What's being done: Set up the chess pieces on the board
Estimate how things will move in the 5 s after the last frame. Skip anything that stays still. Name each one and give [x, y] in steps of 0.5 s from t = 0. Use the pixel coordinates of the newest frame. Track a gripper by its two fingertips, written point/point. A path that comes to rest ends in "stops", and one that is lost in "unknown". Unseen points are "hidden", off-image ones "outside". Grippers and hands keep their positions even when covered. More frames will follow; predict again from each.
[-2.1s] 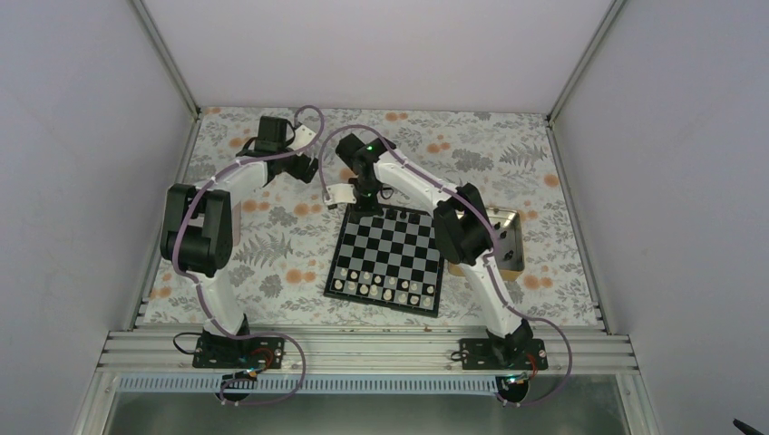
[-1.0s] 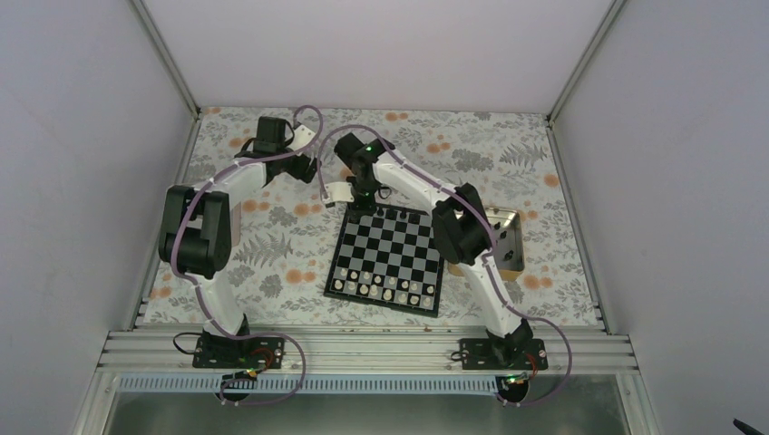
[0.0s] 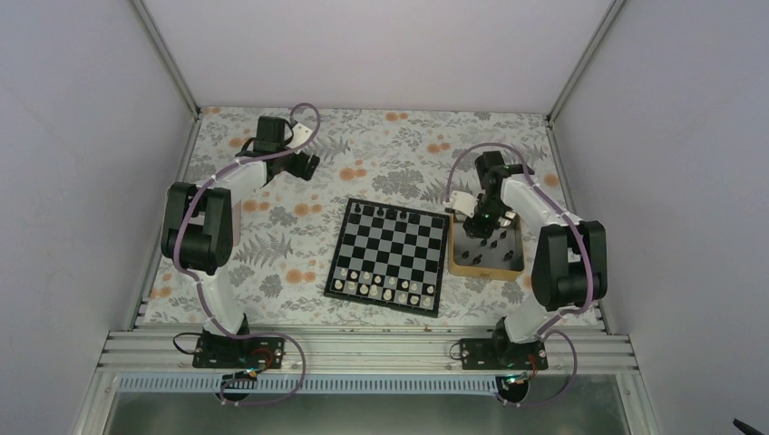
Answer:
black pawn: [465, 255] [465, 255] [465, 255] [465, 255] hidden hidden hidden [367, 219] stops
robot's right gripper: [470, 236]/[473, 229] [468, 250]/[472, 242] [465, 255]/[469, 247] [467, 253]/[468, 252] [468, 233]/[468, 232] [428, 203]/[428, 202] [379, 212]/[379, 212] [370, 220]/[370, 219] [367, 219]/[367, 218] [366, 220]/[366, 212] [427, 188]/[429, 178]

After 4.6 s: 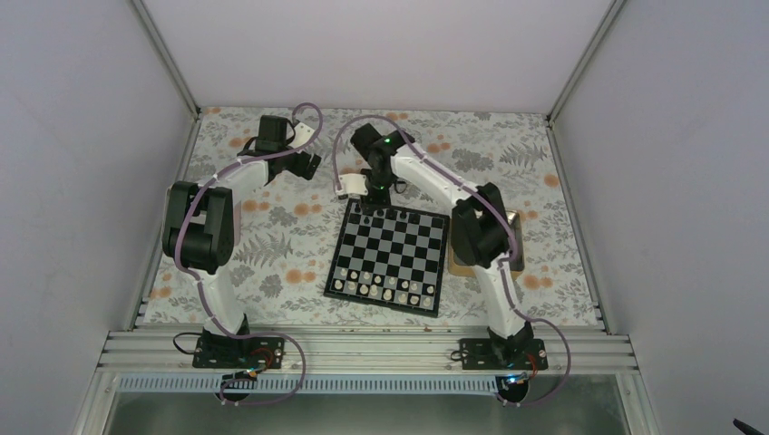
black knight: hidden [477, 260] [477, 260] [477, 260] [477, 258] hidden hidden hidden [429, 217] stops
robot's right gripper: [366, 213]/[365, 204] [458, 201]/[462, 192] [476, 256]/[480, 247] [480, 263]/[484, 253] [482, 260]/[484, 255] [482, 234]/[482, 234] [457, 198]/[457, 198] [433, 210]/[434, 209] [431, 216]/[431, 215] [431, 219]/[431, 216] [441, 212]/[443, 205]

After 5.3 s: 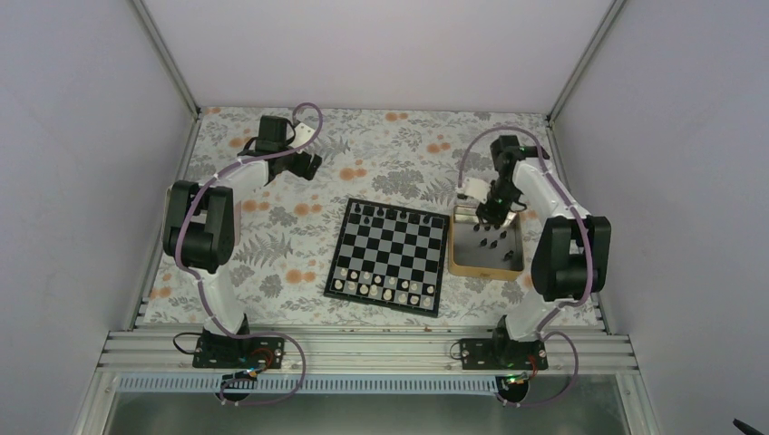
black pawn: [476, 227] [476, 227] [476, 227] [478, 224] hidden hidden hidden [377, 222] stops
robot's right gripper: [483, 225]/[486, 218] [482, 233]/[486, 226] [478, 231]/[482, 224] [477, 225]/[478, 223] [463, 203]/[463, 202] [409, 200]/[409, 199] [382, 216]/[382, 215] [378, 222]/[378, 220] [377, 221]/[377, 219] [377, 222]/[377, 218] [388, 204]/[388, 197]

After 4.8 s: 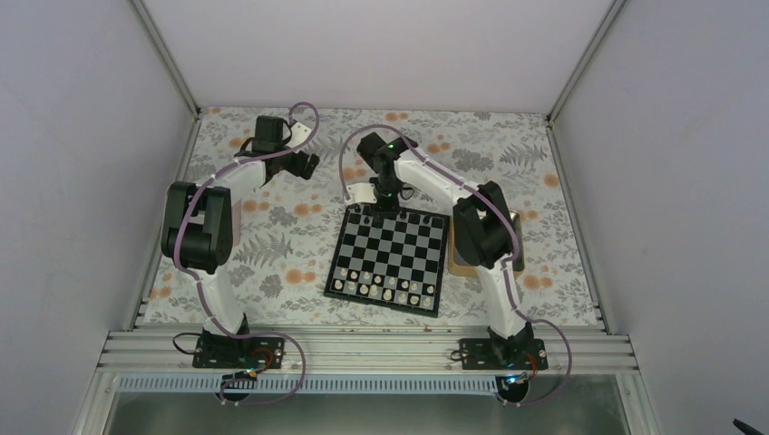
black pawn: hidden [487, 227] hidden [487, 227] [487, 227] hidden hidden hidden [390, 222] stops
robot's right gripper: [378, 219]/[378, 212] [466, 194]/[469, 186] [486, 233]/[490, 226] [488, 228]/[492, 222] [490, 229]/[494, 223] [491, 219]/[491, 218] [433, 187]/[433, 185] [397, 215]/[397, 214] [390, 222]/[390, 221] stops

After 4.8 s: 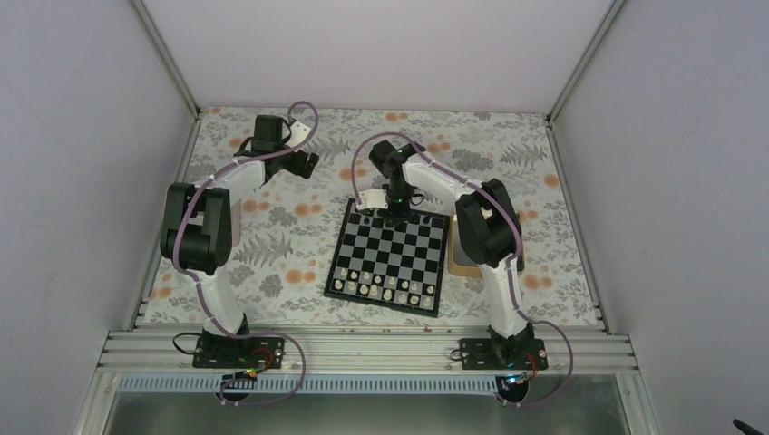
black pawn: hidden [483, 243] [483, 243] [483, 243] [483, 243] hidden hidden [402, 222] stops
robot's right gripper: [390, 226]/[390, 220] [400, 205]/[400, 196] [480, 222]/[484, 215] [482, 244]/[486, 237] [486, 241]/[487, 240] [467, 199]/[467, 198] [410, 210]/[410, 209] [401, 219]/[401, 218] [401, 225]/[401, 223] [401, 227]/[401, 218] [478, 196]/[484, 187]

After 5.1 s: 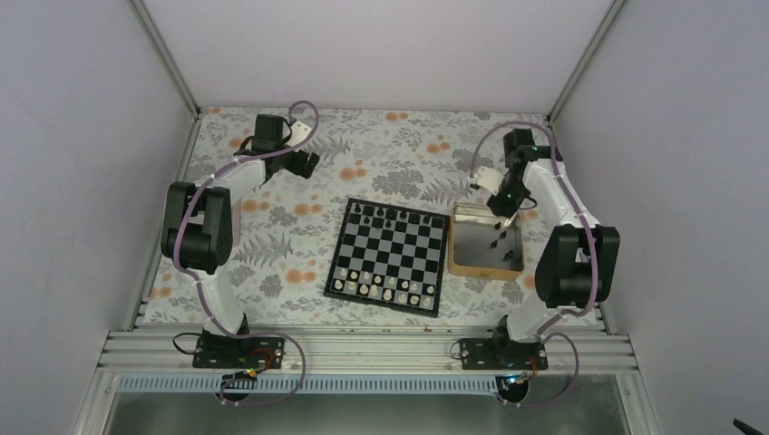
black pawn: [494, 244] [494, 244] [494, 244] [493, 243] [492, 242] [491, 242] hidden hidden [413, 227] stops
robot's right gripper: [495, 214]/[501, 206] [492, 250]/[498, 242] [492, 245]/[497, 239] [493, 239]/[498, 232] [493, 241]/[498, 235] [494, 236]/[495, 235] [459, 197]/[460, 196] [415, 220]/[415, 219] [413, 225]/[413, 224] [412, 229]/[413, 224] [422, 214]/[424, 207]

